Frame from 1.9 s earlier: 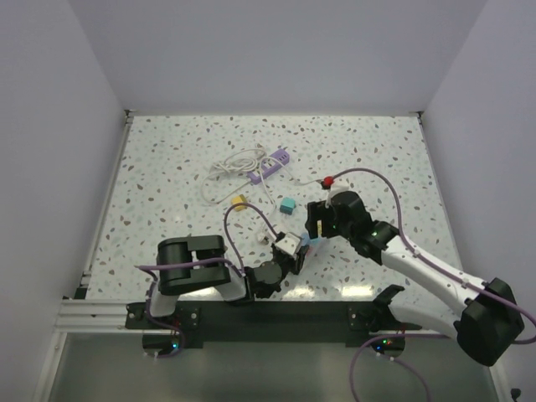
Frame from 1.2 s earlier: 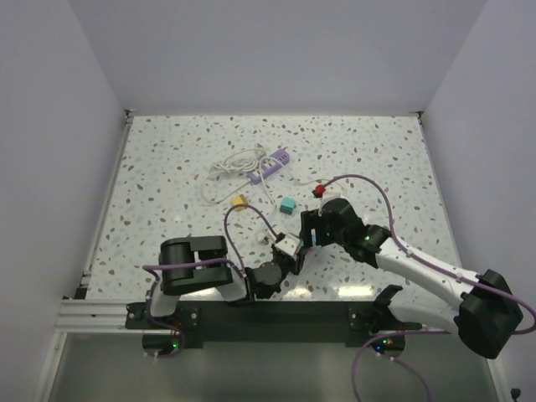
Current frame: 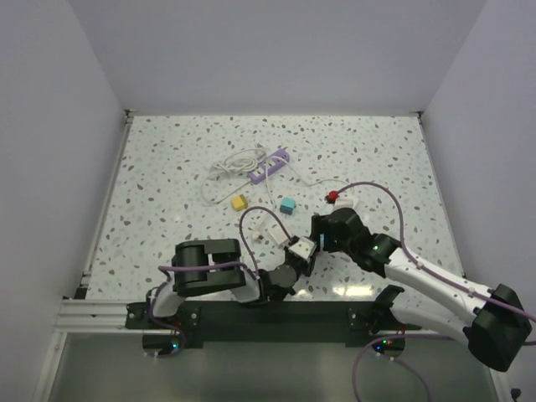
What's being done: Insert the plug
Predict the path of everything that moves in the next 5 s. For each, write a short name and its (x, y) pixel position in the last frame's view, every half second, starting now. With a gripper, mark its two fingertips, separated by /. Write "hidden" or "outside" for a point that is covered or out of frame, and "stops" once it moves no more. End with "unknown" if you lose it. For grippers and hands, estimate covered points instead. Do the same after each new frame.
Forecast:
white power strip with coloured sockets: (326, 231) (334, 234) (342, 235) (338, 239) (329, 246) (326, 248) stops
robot's left gripper: (311, 244)/(319, 249) (320, 246)/(328, 251) (328, 247)/(335, 252) (327, 247)/(335, 253) (308, 244)/(328, 258) (294, 248)/(312, 267) (273, 226)/(292, 245) (214, 175)/(239, 180) (210, 177)/(235, 181) (212, 178)/(236, 183) (228, 184)/(251, 194)
robot's right gripper: (310, 239)/(332, 235) (315, 239)/(338, 236) (319, 239)/(344, 237) (322, 238)/(347, 236) (315, 215)/(343, 212) (316, 200)/(343, 197) (304, 199)/(329, 193) (283, 209)/(304, 199) (279, 209)/(300, 202) (282, 199)/(293, 197) (286, 197)/(298, 194)

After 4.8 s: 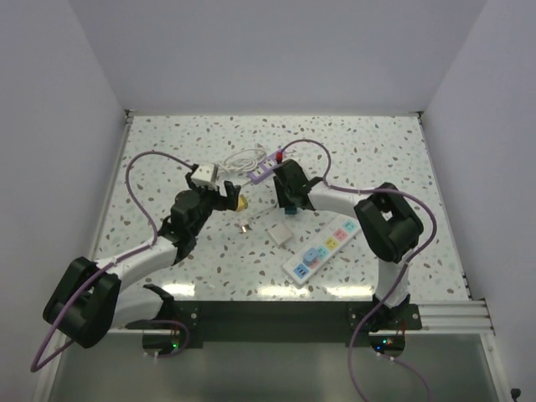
teal cube plug: (291, 208) hidden hidden hidden hidden (281, 197) (279, 205) (279, 213) (279, 215) (277, 214) (286, 200)
robot's left gripper: (215, 180)/(239, 186) (249, 193)/(268, 205) (268, 194)/(284, 206) (276, 186)/(293, 197) (286, 191)/(292, 195) (286, 194)/(291, 199) (282, 208)/(284, 217) (280, 212)/(281, 221) (280, 214)/(282, 223) (280, 215)/(281, 224) (272, 198)/(280, 221)
robot's right gripper: (284, 199)/(296, 196) (283, 181)/(295, 179) (280, 175)/(292, 174) (278, 180)/(290, 178) (279, 180)/(291, 179) (275, 175)/(301, 167) (279, 195)/(293, 174) (282, 219)/(286, 194) (278, 225)/(281, 203) (278, 219)/(279, 211) (286, 204)/(290, 197)

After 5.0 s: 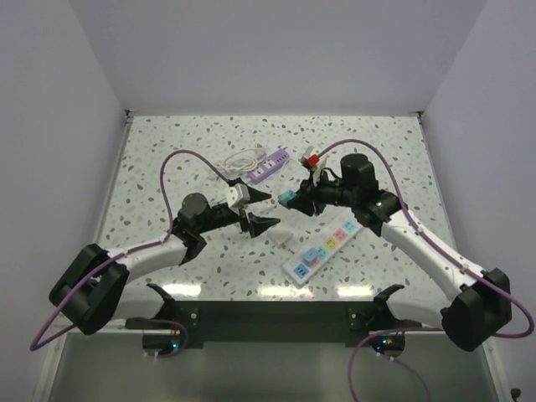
teal cube plug: (287, 199) (333, 201) hidden hidden hidden hidden hidden hidden hidden hidden hidden
robot's left gripper: (271, 197)/(280, 219) (285, 219)/(295, 241) (293, 239)/(305, 261) (294, 239)/(307, 262) (295, 239)/(310, 266) (305, 237)/(321, 264) (304, 236)/(321, 261) stops
robot's right gripper: (289, 203)/(293, 196) (336, 197)/(346, 195) (351, 223)/(360, 223) (352, 228)/(361, 230) (351, 224)/(359, 228) (352, 225)/(360, 229) (349, 221)/(357, 226) stops

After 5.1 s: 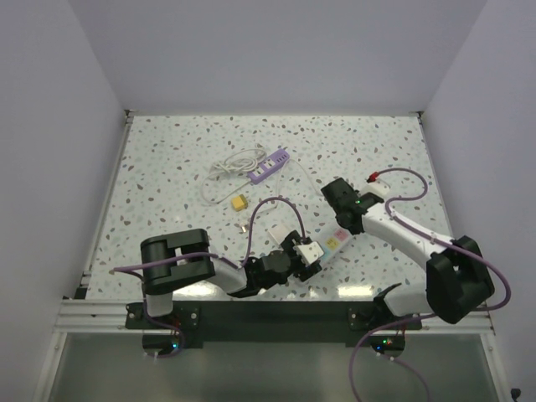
white power strip with coloured sockets: (325, 248) (326, 249) (326, 249) (326, 249) (327, 254) (329, 257) stops
robot's left gripper: (306, 238)/(320, 259) (307, 239)/(320, 259) (307, 239)/(320, 259) (306, 239)/(320, 259) (301, 231)/(319, 257) (279, 213)/(302, 235) (251, 218)/(275, 233) (262, 222)/(283, 241) (271, 215)/(290, 235) stops
robot's right gripper: (349, 217)/(356, 222) (348, 219)/(354, 224) (347, 220)/(353, 225) (346, 219)/(353, 224) (345, 220)/(352, 225) (341, 223)/(360, 232) (338, 214)/(367, 225) (335, 213)/(365, 219) (333, 215)/(363, 220) stops

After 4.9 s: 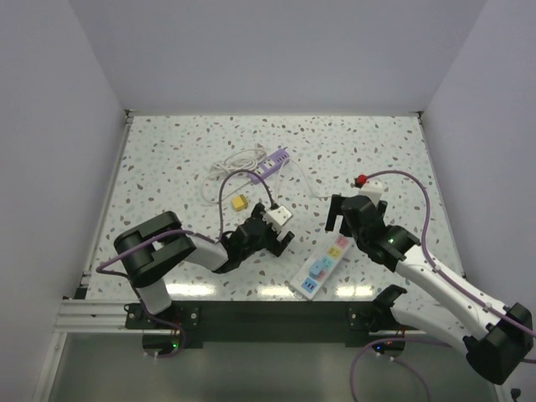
white charger plug: (281, 235) hidden hidden (281, 250) (282, 254) (281, 248) (283, 246) (299, 240) (335, 225) (346, 221) (345, 221)
robot's left gripper: (269, 217)/(289, 236) (274, 220)/(286, 232) (265, 227)/(276, 242) (284, 238)/(291, 258) (286, 240)/(293, 260) (292, 235)/(298, 256) (288, 228)/(299, 257) (281, 225)/(295, 258) (292, 249)/(306, 277) (307, 251)/(323, 276) (311, 254)/(327, 275)
robot's right gripper: (331, 216)/(361, 219) (327, 215)/(357, 217) (299, 217)/(323, 209) (284, 230)/(301, 219) (281, 242)/(295, 232) (279, 249)/(285, 242) (279, 248)/(282, 244) (294, 235)/(299, 231) (329, 223)/(337, 221) (340, 222)/(348, 222) (339, 223)/(347, 223)

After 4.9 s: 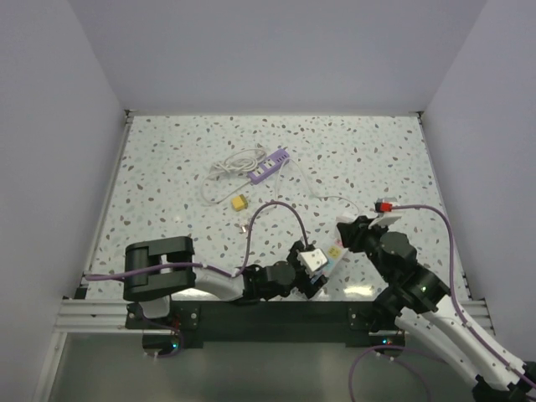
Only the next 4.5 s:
white power strip with coloured sockets: (329, 258) (326, 253) (315, 240) (309, 235) (307, 239) stops
teal cube plug: hidden hidden (332, 209) (333, 212) (335, 217) (336, 220) hidden (336, 221) stops
white charger plug: (346, 221) (341, 223) (332, 227) (326, 228) (324, 224) (322, 220) (321, 220) (313, 228) (309, 233) (307, 239)
robot's left gripper: (313, 255)/(328, 277) (312, 256)/(319, 265) (300, 241)/(307, 248) (292, 239)/(297, 247) (290, 239)/(294, 247) (289, 241)/(292, 249) (277, 231)/(289, 256) (290, 226)/(298, 257) (305, 232)/(308, 262) (312, 243)/(312, 256)
robot's right gripper: (339, 223)/(347, 222) (335, 224)/(344, 223) (327, 226)/(335, 224) (318, 229)/(326, 226) (318, 223)/(326, 220) (317, 220)/(325, 217) (314, 217)/(322, 213) (307, 230)/(312, 223) (303, 237)/(306, 228) (302, 245)/(305, 236)

